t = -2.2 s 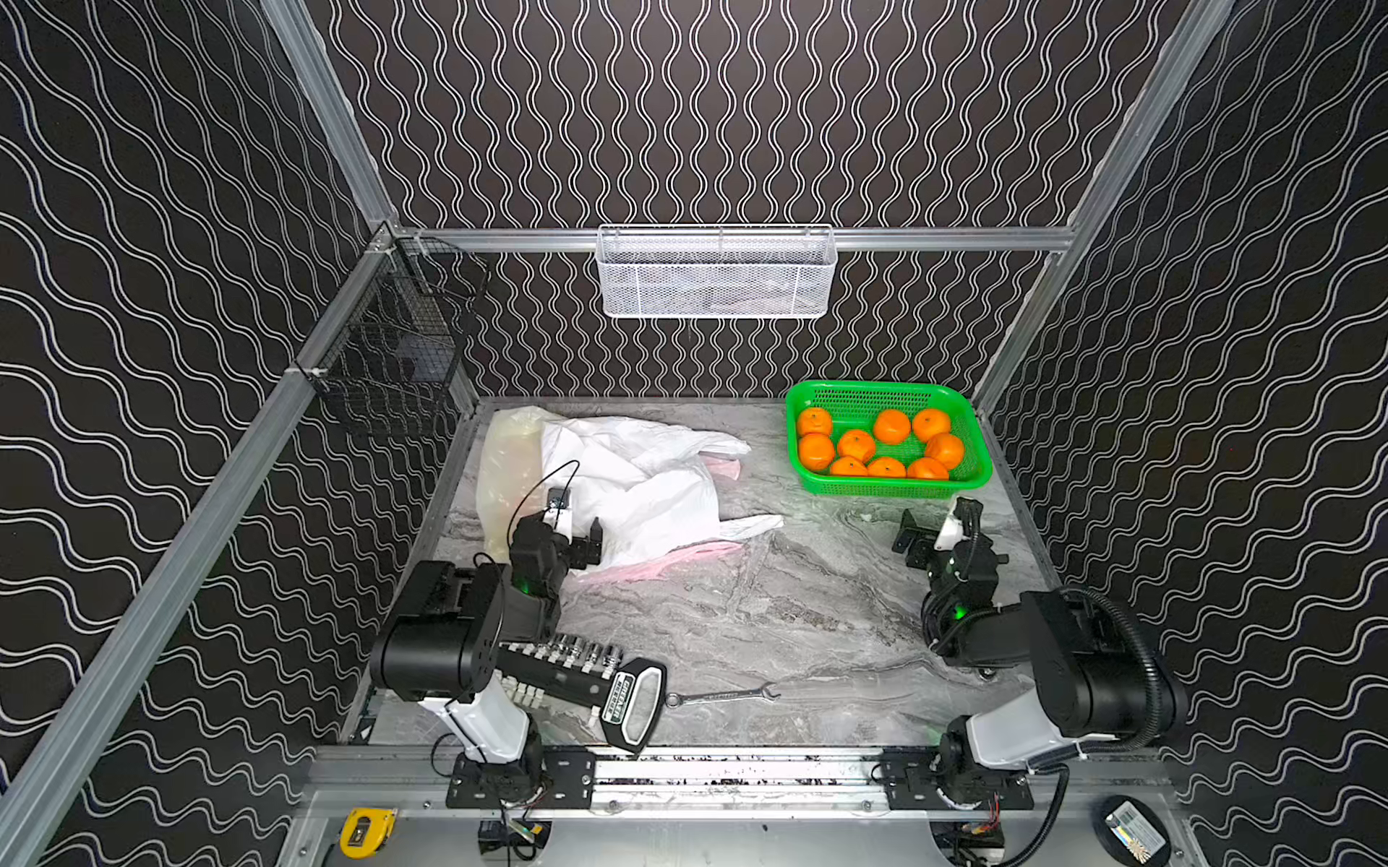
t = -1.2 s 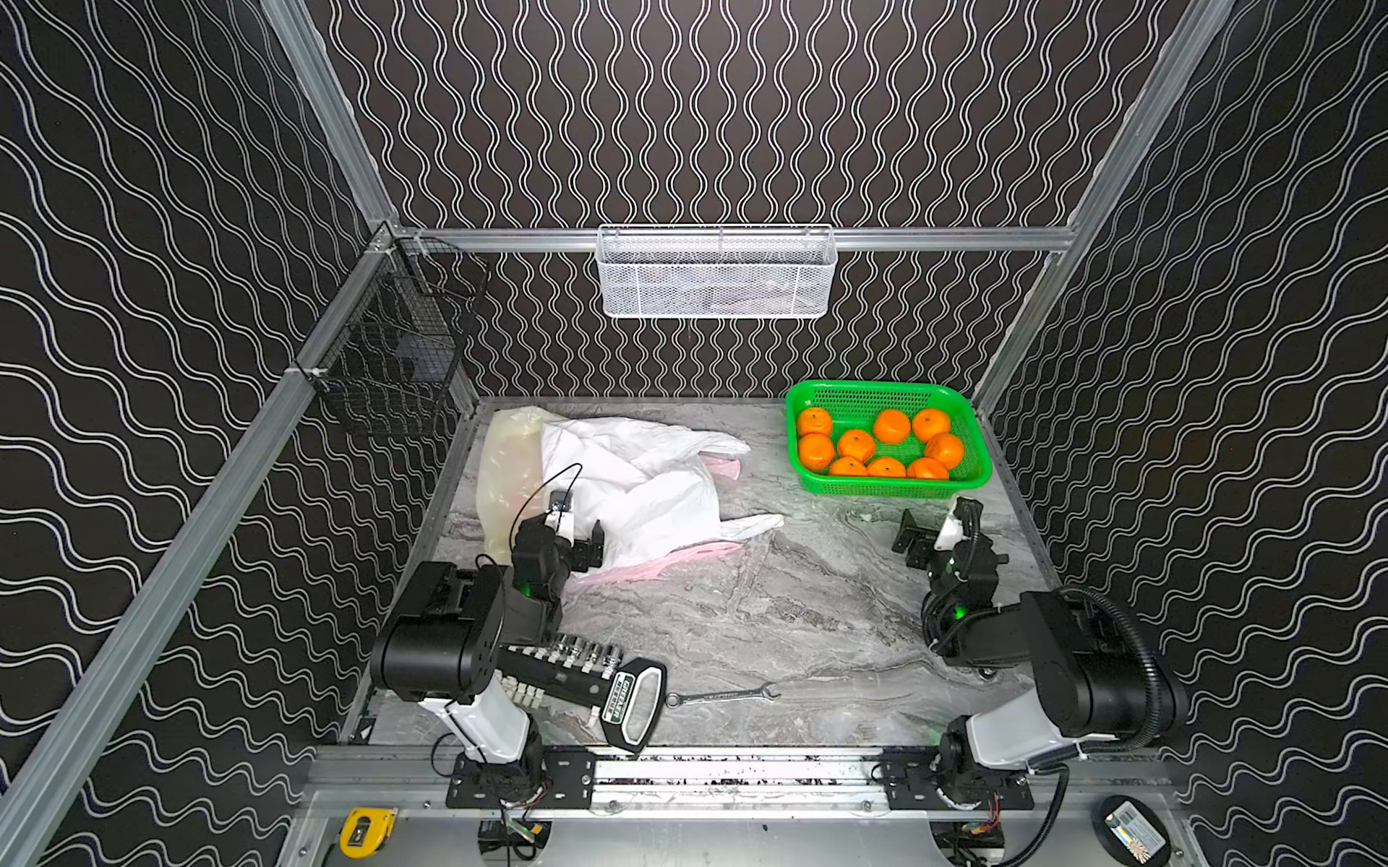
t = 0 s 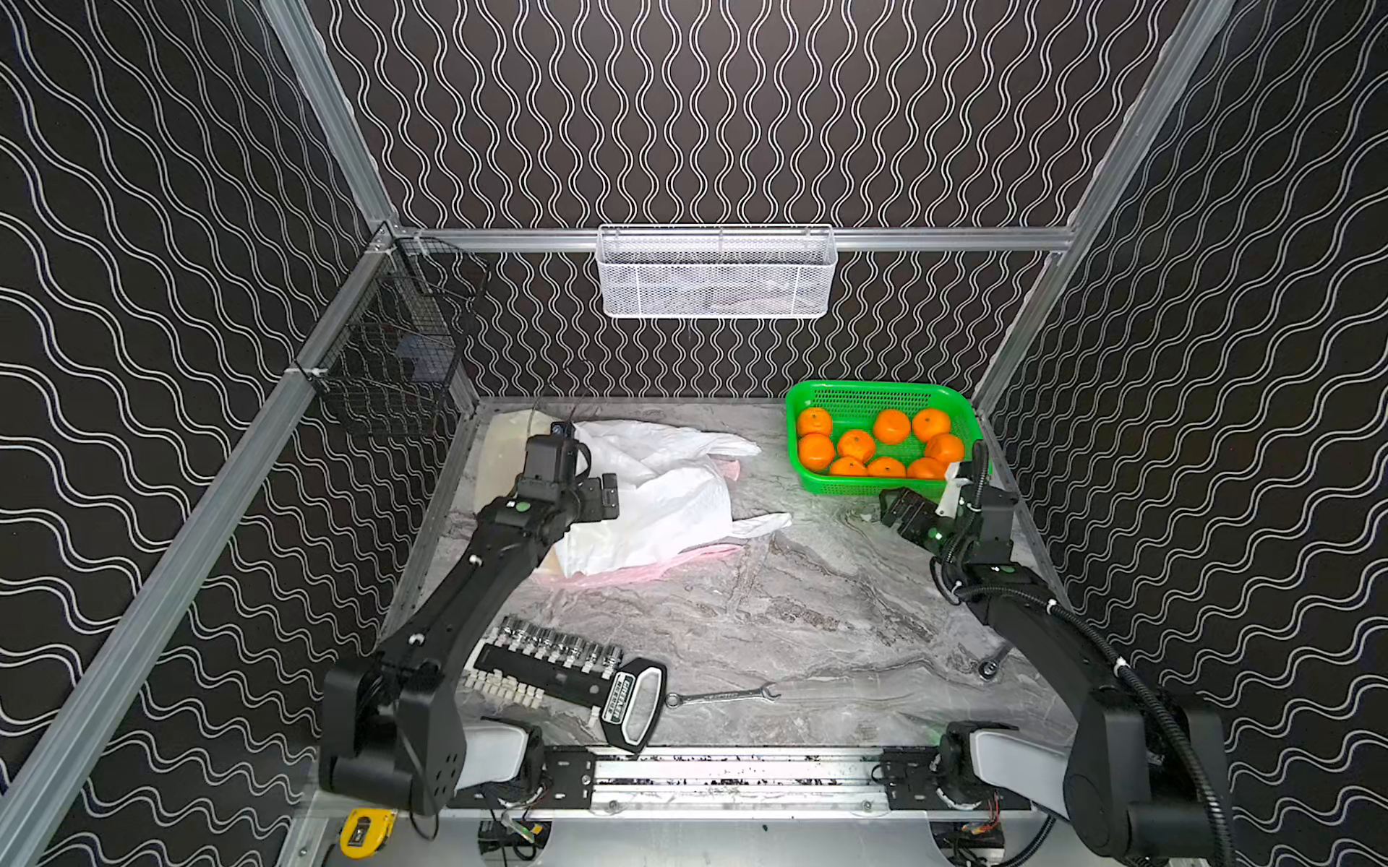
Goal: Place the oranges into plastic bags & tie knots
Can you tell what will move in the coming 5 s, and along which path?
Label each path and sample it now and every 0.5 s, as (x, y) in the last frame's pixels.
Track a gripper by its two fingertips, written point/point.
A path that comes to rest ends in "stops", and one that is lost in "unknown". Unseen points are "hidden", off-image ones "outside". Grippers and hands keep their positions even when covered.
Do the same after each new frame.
white plastic bag: (651, 496) (651, 496) (651, 496) (648, 495) (643, 493) (645, 492) (687, 489) (729, 486) (722, 483) stops
robot's left gripper: (555, 492)/(611, 490) (610, 494)/(665, 493) (676, 483)/(727, 502) (691, 463)/(735, 485) (681, 467)/(707, 481) (671, 461)/(672, 462) (695, 419)/(697, 419) (694, 457)/(695, 457) (689, 453)/(693, 453) (656, 440)/(701, 436) (662, 440)/(709, 440)
robot's right gripper: (884, 491)/(925, 510) (813, 497)/(846, 506) (859, 475)/(902, 493) (880, 489)/(924, 510) (883, 491)/(928, 512) (894, 483)/(937, 508) (894, 465)/(920, 491) (829, 483)/(846, 499) (764, 457)/(778, 471) (744, 469)/(749, 472) (732, 467)/(737, 470)

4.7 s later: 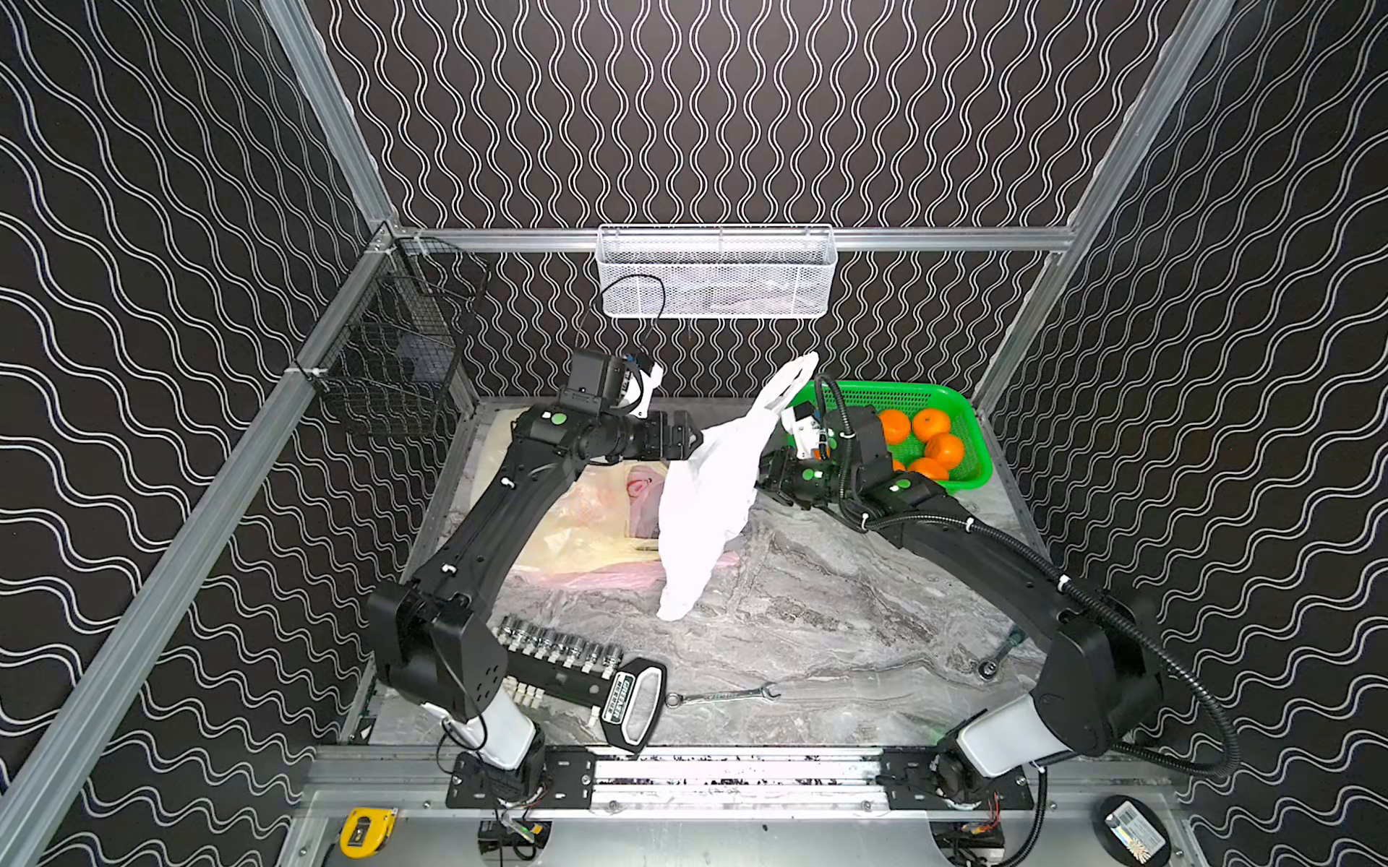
orange: hidden hidden hidden hidden hidden hidden (857, 447) (857, 447) (858, 448) (860, 441) (865, 414)
robot's left gripper: (653, 440)/(701, 438) (680, 439)/(727, 443) (689, 430)/(736, 439) (702, 425)/(748, 442) (691, 439)/(716, 452) (663, 445)/(665, 445) (677, 443)/(678, 443) (681, 444)/(682, 444) stops
robot's right gripper: (737, 469)/(741, 472) (730, 469)/(736, 472) (734, 471)/(741, 474) (735, 470)/(743, 473) (750, 471)/(760, 475) (813, 442)/(851, 451) (875, 414)/(909, 438) (854, 421)/(892, 442) (838, 434)/(873, 445) (862, 430)/(888, 439) (832, 402)/(857, 410)

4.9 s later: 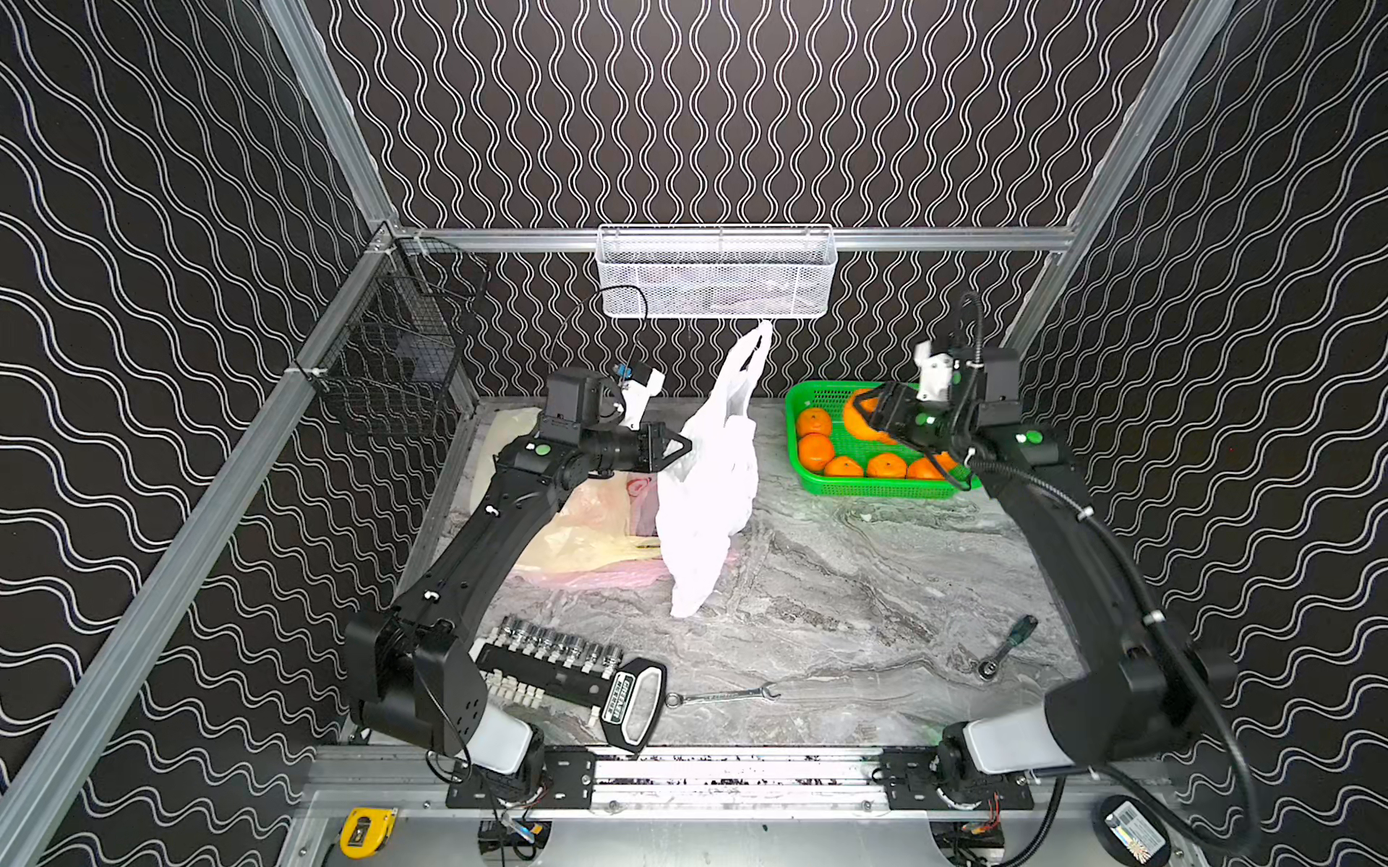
white plastic bag: (707, 479) (705, 487) (700, 496) (699, 507) stops
orange: (815, 423) (815, 423) (815, 423) (815, 423) (815, 423) (815, 424) (815, 426) (826, 421) (769, 444) hidden hidden
robot's left gripper: (689, 444)/(690, 444) (692, 451)/(692, 451) (676, 451)/(677, 451) (677, 471)/(678, 471) (671, 471)/(672, 471) (672, 470)/(673, 470) (669, 471)/(671, 471) (663, 463)/(664, 463) (667, 460)/(668, 460) (662, 458)/(663, 458) (662, 470)/(663, 470)
robot's right gripper: (856, 401)/(882, 411) (715, 425)/(736, 426) (756, 427)/(799, 428) (842, 423)/(882, 444) (820, 423)/(853, 440) (802, 431)/(833, 445) (805, 436)/(827, 447) (846, 411)/(870, 423) (727, 434)/(747, 437) (725, 441)/(764, 441) (857, 441)/(899, 459)

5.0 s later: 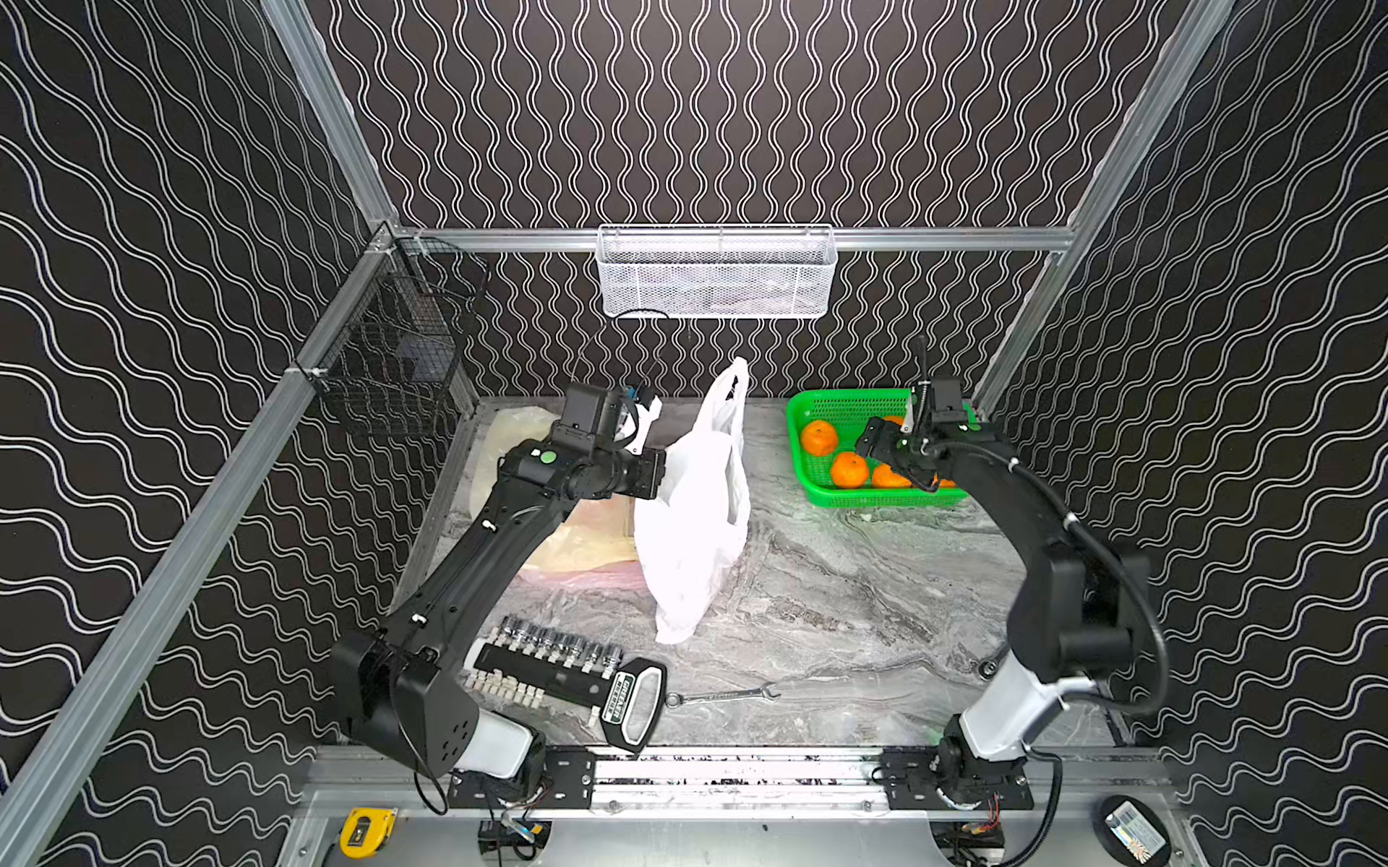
white plastic bag: (692, 509) (694, 509) (694, 509) (689, 508) (695, 512) (701, 515) (703, 513) (703, 513) (708, 511) (739, 509) (761, 517)
orange: (850, 470) (850, 470) (850, 474) (864, 442) (771, 436) hidden hidden hidden hidden (779, 546) hidden
robot's left gripper: (662, 470)/(663, 470) (662, 473)/(663, 473) (662, 476)/(663, 476) (660, 472)/(661, 472) (673, 465)/(674, 465) (669, 461)/(670, 461) (670, 460)/(671, 460) (670, 461)/(671, 461) (674, 455)/(675, 455) (743, 428)/(745, 429) (669, 395)/(711, 401)
robot's right gripper: (857, 441)/(899, 459) (838, 444)/(879, 458) (833, 463)/(866, 472) (853, 437)/(882, 447) (752, 439)/(771, 439) (708, 443)/(741, 441) (768, 394)/(808, 379) (745, 383)/(778, 357) (772, 374)/(777, 370) (822, 400)/(826, 398) (818, 418)/(820, 418)

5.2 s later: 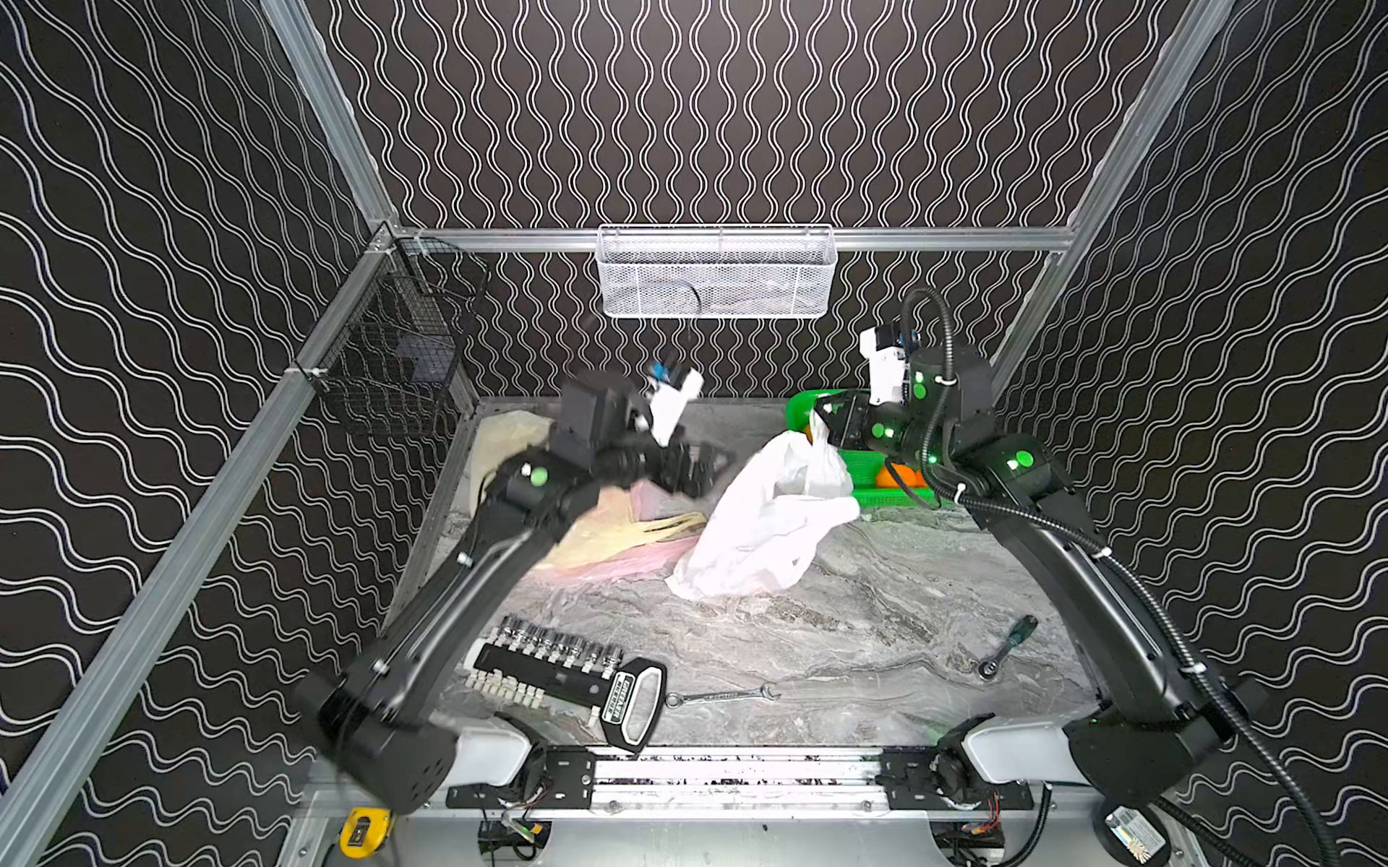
robot's left gripper: (684, 430)/(733, 457) (781, 487)/(813, 551) (831, 511)/(854, 585) (820, 509)/(828, 527) (761, 436)/(763, 437) (724, 412)/(725, 413) (703, 410)/(704, 411) (703, 415)/(704, 416) stops
robot's right gripper: (818, 401)/(821, 401) (826, 401)/(828, 401) (826, 403)/(827, 404) (847, 397)/(848, 397) (850, 390)/(853, 390) (831, 416)/(881, 394) (875, 431)/(938, 409) (861, 442)/(896, 410) (852, 444)/(870, 402) (832, 445)/(841, 412) (803, 451)/(805, 446)

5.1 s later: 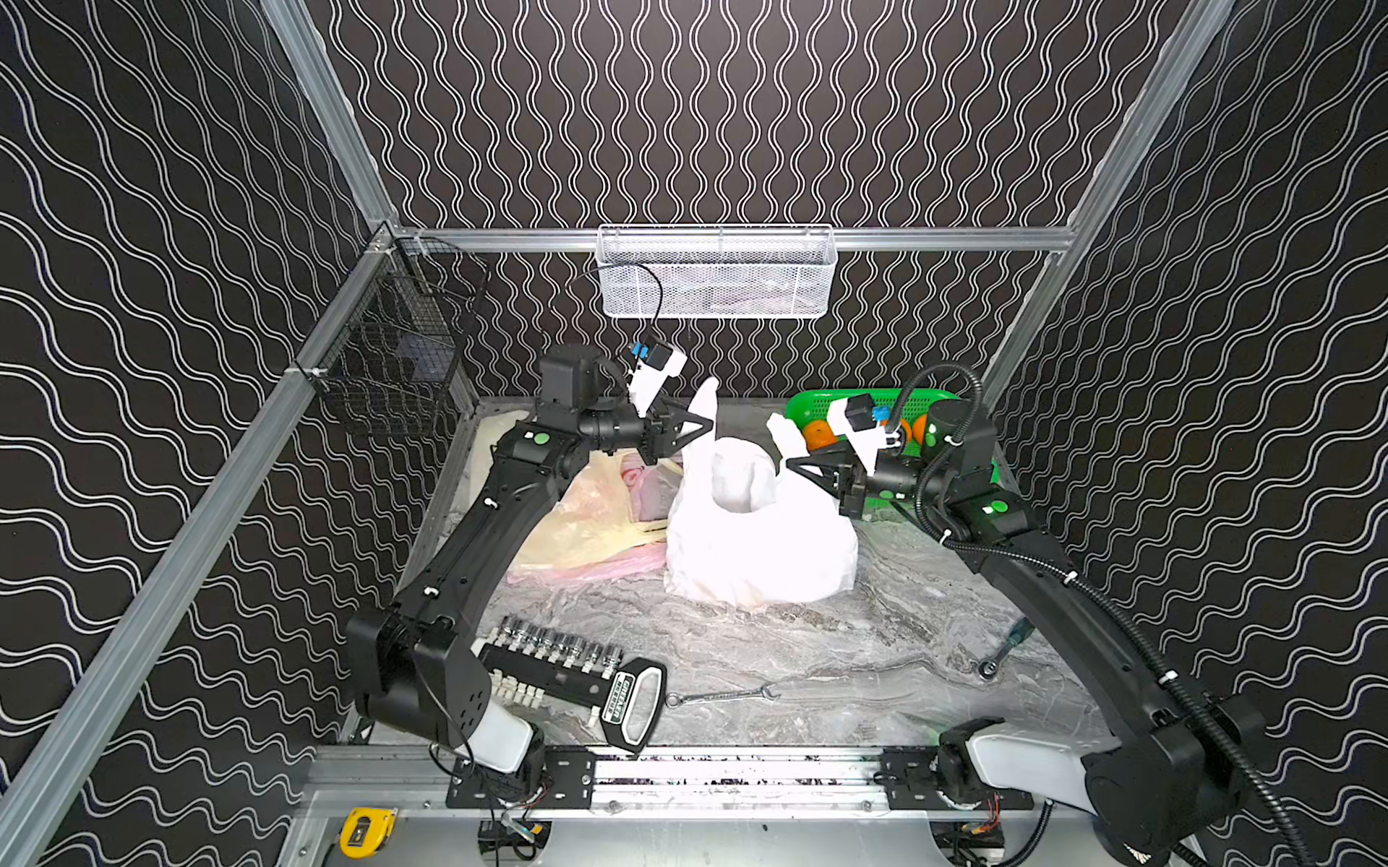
white plastic bag: (759, 522) (759, 534) (759, 546) stops
robot's left gripper: (705, 416)/(711, 425) (672, 434)/(692, 454) (721, 483)/(727, 507) (734, 492)/(741, 520) (738, 495)/(741, 506) (739, 498)/(740, 500) (739, 495)/(739, 496) (737, 493)/(738, 495) (738, 493)/(738, 494) (739, 487)/(740, 488) (732, 467)/(733, 468)
robot's right gripper: (789, 461)/(790, 461) (760, 490)/(760, 490) (758, 508)/(759, 508) (758, 517)/(758, 517) (756, 522)/(756, 522) (768, 521)/(784, 480) (760, 443)/(781, 427) (730, 439)/(761, 433) (741, 439)/(754, 437) (753, 433)/(753, 433) (760, 498)/(760, 498)

